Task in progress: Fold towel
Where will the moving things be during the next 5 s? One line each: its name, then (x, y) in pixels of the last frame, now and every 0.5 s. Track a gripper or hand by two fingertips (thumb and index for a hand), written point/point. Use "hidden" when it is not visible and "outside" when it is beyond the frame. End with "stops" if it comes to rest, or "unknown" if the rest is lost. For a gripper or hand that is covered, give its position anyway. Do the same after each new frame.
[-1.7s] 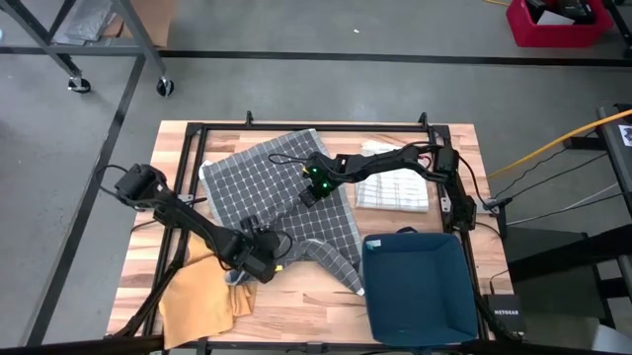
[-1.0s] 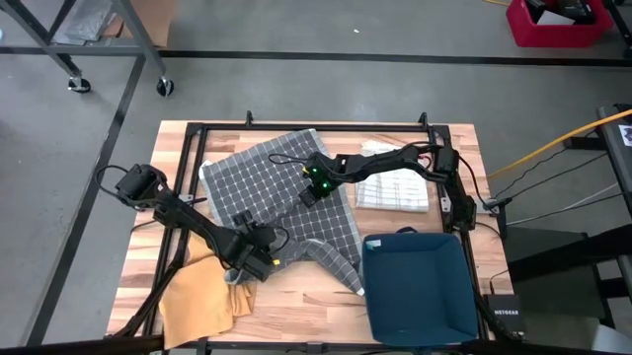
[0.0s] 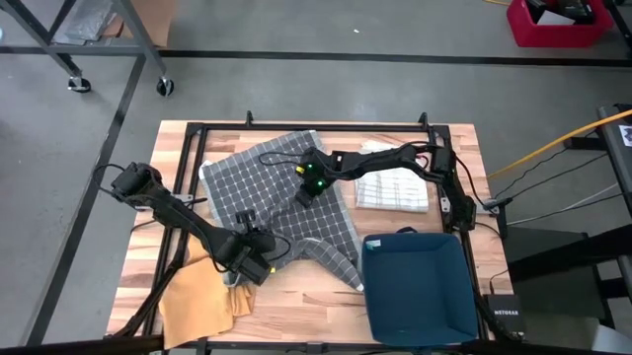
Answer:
robot's left gripper: (264, 234)/(264, 235) (264, 244)/(264, 244) (252, 244)/(252, 244) (242, 233)/(242, 233) (232, 225)/(232, 225) stops
robot's right gripper: (297, 198)/(297, 197) (287, 191)/(287, 190) (308, 205)/(308, 205) (328, 233)/(328, 233) (322, 241)/(322, 238) (326, 282)/(330, 270) (328, 300)/(334, 288) (328, 308)/(335, 298) (322, 307)/(331, 298) (314, 299)/(323, 291) (325, 294)/(335, 286)

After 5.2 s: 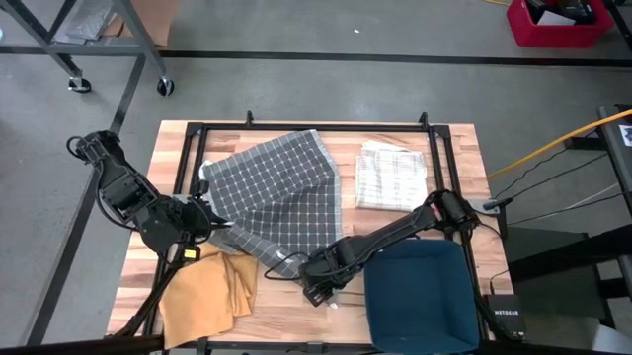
gray checked towel: (278, 207) (278, 207) (278, 207) (278, 207) (278, 207) (278, 207) (279, 208) (278, 209) (277, 196) (272, 184) (272, 167)
robot's left gripper: (232, 226)/(232, 226) (232, 226)/(232, 226) (232, 226)/(232, 226) (232, 226)/(232, 226) (232, 226)/(232, 226) (232, 226)/(232, 226) (230, 230)/(230, 230) (234, 257)/(234, 257) (241, 221)/(241, 221) (231, 172)/(231, 172) (214, 126)/(214, 126)
robot's right gripper: (326, 294)/(336, 287) (326, 299)/(335, 291) (325, 298)/(327, 296) (324, 294)/(324, 294) (320, 297)/(326, 291) (322, 296)/(325, 292) (324, 303)/(324, 303) (319, 298)/(319, 298) (325, 233)/(325, 232) (330, 149)/(330, 149) (344, 102)/(344, 102)

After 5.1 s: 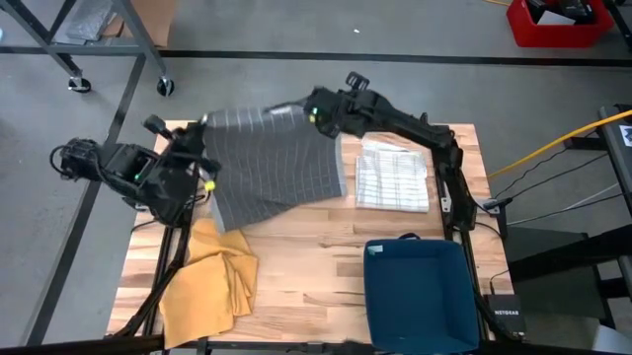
gray checked towel: (273, 164) (264, 148) (263, 143) (264, 150) (267, 157) (270, 166) (272, 171) stops
human hand: outside (343, 321)/(355, 314) (338, 297)/(348, 290) (330, 297)/(339, 291) (331, 306)/(340, 300) (336, 318)/(345, 312) outside outside outside outside outside
robot's left gripper: (207, 118)/(207, 118) (181, 97)/(181, 97) (182, 104)/(182, 104) (182, 114)/(182, 114) (192, 132)/(192, 132) (207, 154)/(207, 154) (209, 169)/(209, 169) (211, 173)/(211, 174) (212, 182)/(215, 188) (212, 182)/(215, 188) (224, 177)/(228, 183)
robot's right gripper: (339, 97)/(339, 97) (325, 63)/(325, 63) (317, 57)/(317, 57) (309, 69)/(309, 69) (314, 89)/(314, 89) (323, 120)/(323, 120) (322, 135)/(322, 135) (324, 140)/(324, 138) (327, 151)/(329, 143) (318, 153)/(320, 146) (308, 145)/(310, 137)

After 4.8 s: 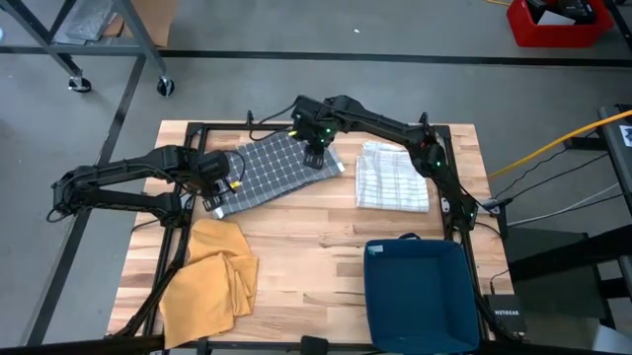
robot's left gripper: (214, 181)/(217, 188) (235, 182)/(239, 188) (230, 201)/(230, 202) (225, 206)/(225, 206) (229, 204)/(229, 204) (227, 193)/(227, 193) (225, 183)/(225, 183) (245, 188)/(245, 188) (246, 198)/(246, 198) (233, 206)/(233, 206) (231, 206)/(231, 206)
robot's right gripper: (308, 154)/(310, 147) (307, 140)/(309, 136) (310, 152)/(310, 152) (316, 161)/(316, 161) (313, 178)/(313, 178) (312, 190)/(312, 190) (301, 210)/(301, 210) (304, 175)/(304, 175) (307, 152)/(307, 152) (320, 164)/(320, 164) (323, 179)/(323, 179)

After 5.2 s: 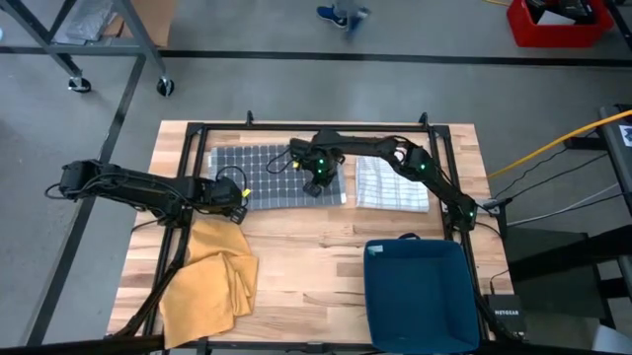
gray checked towel: (278, 177) (276, 190) (275, 199) (275, 197) (275, 197) (276, 203) (281, 206) stops
robot's left gripper: (233, 206)/(233, 206) (232, 198)/(232, 198) (234, 193)/(234, 193) (242, 200)/(242, 200) (237, 209)/(237, 209) (234, 205)/(234, 205) (256, 200)/(256, 200) (252, 184)/(252, 184) (269, 177)/(269, 177) (260, 217)/(260, 220) (259, 228)/(253, 238)
robot's right gripper: (326, 187)/(326, 187) (319, 217)/(319, 217) (304, 223)/(304, 223) (294, 180)/(294, 180) (313, 186)/(313, 186) (321, 206)/(321, 206) (321, 237)/(321, 237) (312, 237)/(312, 237) (315, 218)/(315, 218) (324, 217)/(324, 213) (326, 221)/(322, 211)

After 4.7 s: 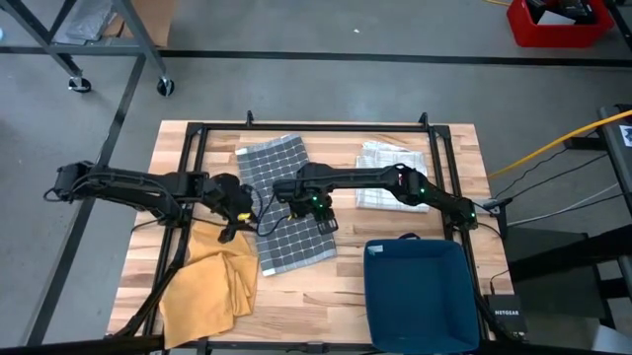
robot's left gripper: (259, 224)/(257, 230) (260, 227)/(255, 237) (261, 225)/(256, 235) (261, 220)/(258, 230) (258, 231)/(252, 240) (263, 242)/(255, 249) (267, 246)/(259, 253) stops
robot's right gripper: (325, 217)/(323, 209) (326, 215)/(322, 205) (352, 175)/(352, 164) (343, 205)/(344, 199) (339, 233)/(337, 223) (337, 236)/(332, 226) (340, 235)/(333, 227) (340, 237)/(333, 229) (328, 227)/(322, 219) (332, 231)/(325, 224) (339, 224)/(332, 217)

